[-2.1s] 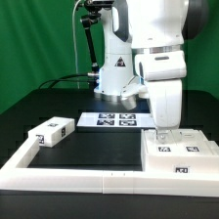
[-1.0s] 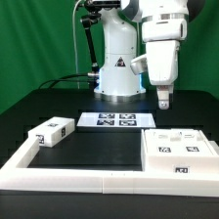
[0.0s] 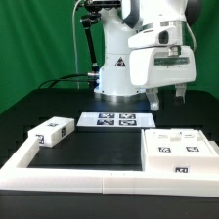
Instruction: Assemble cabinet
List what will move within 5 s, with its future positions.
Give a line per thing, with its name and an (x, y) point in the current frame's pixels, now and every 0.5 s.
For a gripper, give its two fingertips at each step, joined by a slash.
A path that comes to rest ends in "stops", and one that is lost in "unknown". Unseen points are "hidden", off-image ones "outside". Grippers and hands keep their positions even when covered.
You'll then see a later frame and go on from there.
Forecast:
white cabinet body with doors: (179, 152) (179, 152) (179, 152) (179, 152) (179, 152) (179, 152) (179, 152) (179, 152) (176, 151) (173, 145) (172, 140)
gripper: (159, 109)/(176, 105) (154, 110)/(182, 105) (149, 115)/(186, 110) (143, 126)/(181, 121) (144, 139)/(182, 135) (146, 143)/(183, 139) (152, 151)/(189, 146) (160, 150)/(179, 147) (166, 148)/(167, 148) (164, 139)/(164, 139) (164, 113)/(164, 113)

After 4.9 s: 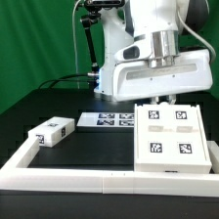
white cabinet body with doors: (171, 140) (174, 138) (172, 135) (171, 135) (171, 135) (173, 137) stops
gripper: (164, 118)/(164, 118) (170, 107)/(170, 107) (166, 103)/(166, 103) (167, 99)/(168, 99) (163, 95)/(163, 95) (167, 94)/(167, 94) (164, 95)/(171, 94) (115, 105)/(148, 102) (99, 104)/(135, 102) (78, 105)/(109, 107) (72, 105)/(100, 108)

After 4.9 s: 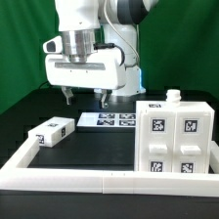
white rectangular cabinet top: (52, 131) (52, 131) (52, 131) (52, 131) (52, 131) (55, 132) (73, 121) (100, 101) (118, 81) (128, 75) (136, 73)
gripper: (72, 105)/(100, 108) (52, 110)/(83, 112) (41, 113)/(72, 116) (35, 120)/(67, 122) (36, 129)/(67, 132) (44, 131)/(66, 133) (57, 126)/(80, 127) (91, 101)/(116, 101) (113, 80)/(142, 79) (110, 79)/(139, 77) (124, 72)/(155, 70)

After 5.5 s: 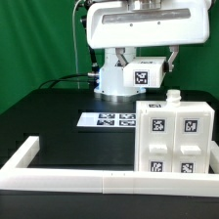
white cabinet body with doors: (174, 138) (174, 138) (174, 138) (174, 138) (175, 139) (175, 139) (178, 139) (180, 138) (183, 137) stops
white rectangular cabinet top: (145, 72) (166, 79) (176, 83) (176, 90) (177, 91) (176, 91) (177, 91) (180, 91) (184, 91) stops
gripper: (131, 73)/(163, 72) (151, 80)/(185, 78) (156, 84)/(191, 83) (157, 92)/(191, 91) (157, 92)/(192, 91) (157, 92)/(192, 91) (160, 92)/(195, 92) (170, 91)/(199, 93) (178, 90)/(198, 93) (185, 90)/(197, 94) (190, 89)/(191, 95)

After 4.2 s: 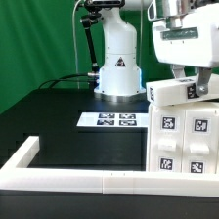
gripper: (182, 90)/(199, 94) (189, 89)/(194, 95) (191, 89)/(190, 95) (193, 77)/(197, 82) (191, 72)/(202, 75) (176, 72)/(216, 70) (170, 74)/outside (168, 75)/(213, 67) (178, 78)/(210, 71) (178, 90)/(199, 81) (179, 96)/(195, 88)

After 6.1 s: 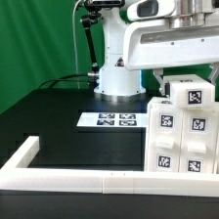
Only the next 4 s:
white cabinet body with doors: (182, 136) (183, 135) (185, 134) (187, 136) stops
gripper: (170, 94)/(204, 91) (172, 92)/(206, 92) (177, 90)/(206, 91) (182, 90)/(205, 93) (185, 90)/(192, 96) (188, 86)/(196, 93) (193, 75)/(203, 78) (183, 78)/(217, 78) (177, 81)/outside

